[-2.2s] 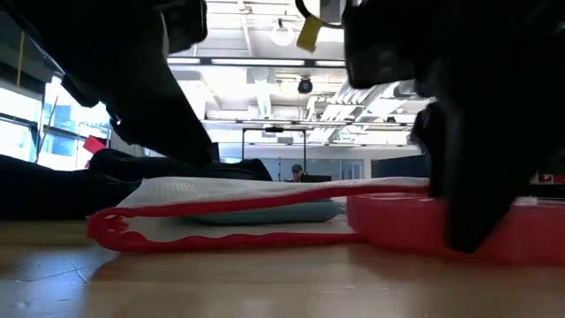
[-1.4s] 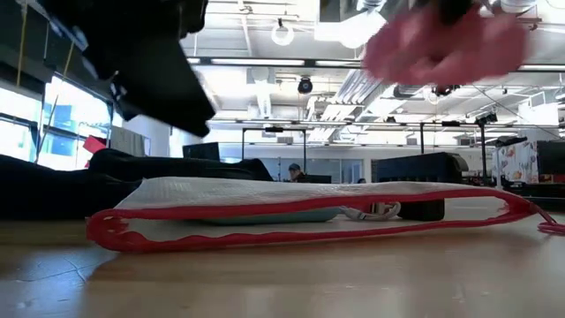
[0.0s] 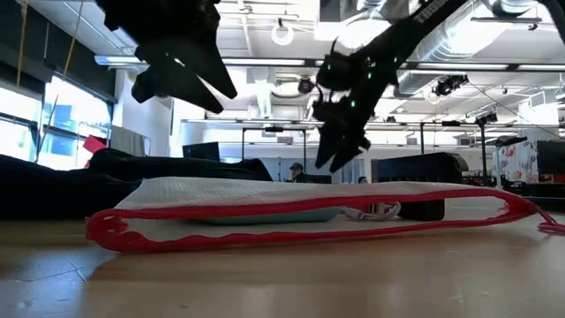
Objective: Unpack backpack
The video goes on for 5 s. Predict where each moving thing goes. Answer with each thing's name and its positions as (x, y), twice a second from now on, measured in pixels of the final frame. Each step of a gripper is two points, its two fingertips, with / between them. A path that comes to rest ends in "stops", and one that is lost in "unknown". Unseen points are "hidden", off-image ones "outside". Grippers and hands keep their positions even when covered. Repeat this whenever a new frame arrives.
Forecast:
white mesh pouch with red zipper: (300, 212) (300, 212) (300, 212) (307, 205) (312, 190) (316, 174) (321, 160) (329, 155) (316, 158) (293, 164) (303, 154)
teal calculator: (263, 210) (263, 210) (263, 210) (253, 208) (251, 207) (251, 206) (251, 205) (254, 201) (242, 201) (233, 200) (263, 192)
white USB cable: (371, 211) (371, 211) (371, 211) (365, 210) (366, 211) (369, 212) (371, 213) hidden hidden (358, 208) hidden
red wall charger: (369, 206) (369, 206) (369, 206) (361, 204) (364, 203) (371, 202) (376, 201) hidden hidden (345, 199) hidden
black wall charger: (421, 207) (421, 207) (421, 207) (412, 205) (412, 201) (415, 197) (417, 194) hidden hidden (384, 202) hidden
robot's left gripper: (223, 111)/(234, 99) (225, 129)/(230, 120) (217, 112)/(208, 101) (208, 48)/(198, 22) (255, 79)/(255, 60) (277, 133)/(284, 133) (296, 132)/(296, 132) (328, 111)/(328, 111) (337, 100)/(337, 100) (295, 141)/(295, 141) (314, 98)/(314, 98)
robot's right gripper: (318, 168)/(330, 172) (354, 91)/(342, 122) (467, 158)/(417, 156) (386, 210)/(378, 199) (337, 159)/(337, 159) (332, 126)/(332, 126) (408, 65)/(401, 75) (450, 132)/(436, 143) (414, 179)/(408, 177) (361, 162)/(367, 167) (351, 157)/(362, 163)

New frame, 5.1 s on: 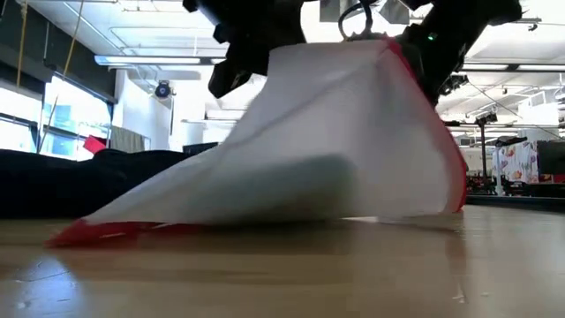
white mesh pouch with red zipper: (305, 152) (267, 159) (230, 165) (192, 172) (201, 167) (209, 163) (208, 159) (208, 161) (203, 161) (213, 155) (223, 150)
teal calculator: (269, 190) (216, 197) (163, 203) (110, 210) (125, 211) (140, 212) (146, 214) (141, 214) (115, 209) (171, 206) (227, 202)
robot's left gripper: (320, 88)/(320, 88) (311, 94)/(311, 94) (287, 101)/(287, 101) (238, 142)/(238, 142) (255, 133)/(255, 133) (267, 125)/(267, 125) (267, 120)/(267, 120) (264, 119)/(264, 119) (254, 119)/(254, 119) (286, 49)/(286, 49) (282, 61)/(282, 61)
robot's right gripper: (349, 153)/(361, 161) (306, 163)/(321, 164) (272, 211)/(286, 208) (333, 224)/(333, 224) (368, 166)/(368, 166) (330, 149)/(348, 154) (291, 174)/(316, 179) (299, 212)/(313, 213) (311, 207)/(314, 208) (299, 151)/(311, 161) (283, 169)/(302, 179)

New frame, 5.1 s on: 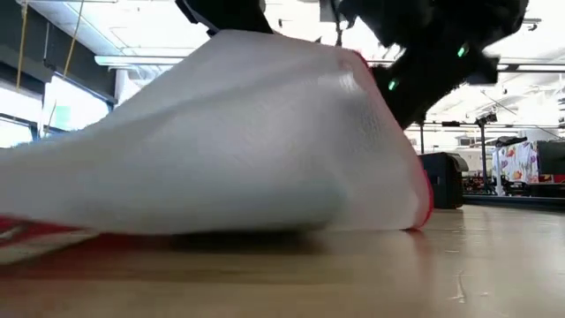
white mesh pouch with red zipper: (225, 148) (203, 155) (196, 155) (187, 154) (198, 164) (206, 171) (199, 170) (195, 178) (201, 190) (205, 190) (199, 191)
teal calculator: (238, 201) (163, 216) (141, 209) (141, 209) (178, 211) (206, 213) (202, 218) (197, 226) (208, 231) (259, 211) (331, 172)
robot's left gripper: (281, 64)/(281, 64) (248, 94)/(248, 94) (240, 103)/(240, 103) (241, 102)/(241, 102) (240, 103)/(240, 103) (206, 128)/(206, 128) (201, 127)/(201, 127) (172, 190)/(172, 190) (194, 222)/(194, 222) (210, 216)/(210, 216) (194, 185)/(194, 185)
robot's right gripper: (281, 186)/(302, 194) (315, 220)/(316, 220) (340, 172)/(340, 172) (266, 153)/(275, 161) (253, 202)/(254, 202) (339, 213)/(339, 213) (348, 141)/(348, 142) (343, 164)/(357, 193) (325, 160)/(342, 200) (306, 157)/(323, 208) (352, 137)/(357, 154)

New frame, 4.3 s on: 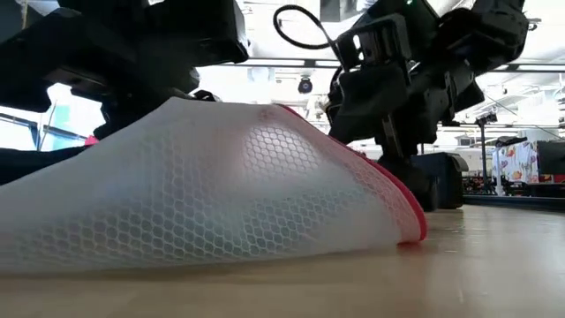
white mesh pouch with red zipper: (207, 190) (201, 191) (188, 189) (180, 187) stops
teal calculator: (230, 226) (302, 188) (418, 147) hidden hidden hidden hidden hidden hidden hidden hidden
robot's left gripper: (202, 219)/(202, 219) (204, 200)/(204, 200) (186, 185)/(186, 185) (188, 182)/(188, 182) (188, 182)/(188, 182) (183, 184)/(183, 184) (184, 183)/(184, 183) (192, 179)/(192, 179) (202, 174)/(202, 174) (201, 175)/(201, 175) (214, 167)/(214, 167)
robot's right gripper: (323, 159)/(342, 208) (314, 165)/(320, 182) (491, 79)/(495, 99) (415, 66)/(419, 79) (352, 125)/(356, 132) (304, 153)/(307, 159) (298, 158)/(307, 172) (340, 166)/(354, 175) (332, 163)/(344, 172) (320, 153)/(332, 157) (318, 171)/(330, 175)

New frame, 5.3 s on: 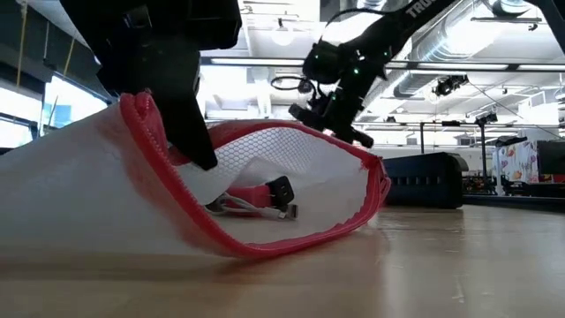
white mesh pouch with red zipper: (181, 183) (192, 168) (207, 141) (211, 119) (205, 107) (207, 109) (205, 128) (203, 148) (199, 160) (195, 163) (190, 166)
white USB cable: (250, 208) (274, 208) hidden hidden hidden hidden hidden hidden (351, 184) hidden hidden
red wall charger: (248, 199) hidden hidden hidden hidden hidden hidden hidden (342, 207) (331, 206) (321, 205)
black wall charger: (279, 192) (283, 191) hidden hidden hidden hidden hidden hidden (303, 204) (294, 203) (285, 203)
robot's left gripper: (214, 167)/(214, 167) (232, 144)/(232, 144) (268, 73)/(268, 73) (284, 80)/(284, 80) (281, 79)/(281, 79) (271, 89)/(271, 89) (237, 122)/(237, 122) (237, 122)/(237, 122) (244, 121)/(244, 121) (230, 128)/(230, 128) (224, 128)/(224, 128)
robot's right gripper: (308, 163)/(320, 167) (306, 65)/(311, 74) (408, 53)/(389, 84) (335, 195)/(334, 195) (297, 183)/(299, 182) (289, 244)/(283, 230) (317, 234)/(317, 234) (391, 178)/(391, 178) (414, 102)/(414, 102) outside (376, 122)/(376, 122)

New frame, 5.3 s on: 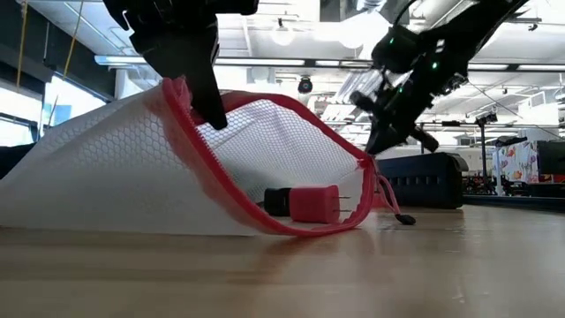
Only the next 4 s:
white mesh pouch with red zipper: (187, 168) (198, 163) (210, 158) (221, 154) (215, 150) (207, 150) (205, 157) stops
red wall charger: (314, 204) (330, 205) (345, 205) (360, 206) (353, 206) hidden (391, 71) hidden hidden
robot's left gripper: (224, 127)/(224, 127) (225, 127)/(225, 127) (235, 122)/(235, 122) (265, 103)/(265, 103) (264, 104)/(264, 104) (262, 106)/(262, 106) stops
robot's right gripper: (365, 157)/(365, 157) (378, 147)/(387, 148) (371, 70)/(371, 82) (381, 117)/(371, 137) (344, 201)/(346, 202) (337, 201)/(344, 206) (392, 73)/(396, 83) (325, 170)/(332, 173) (320, 191)/(340, 198)

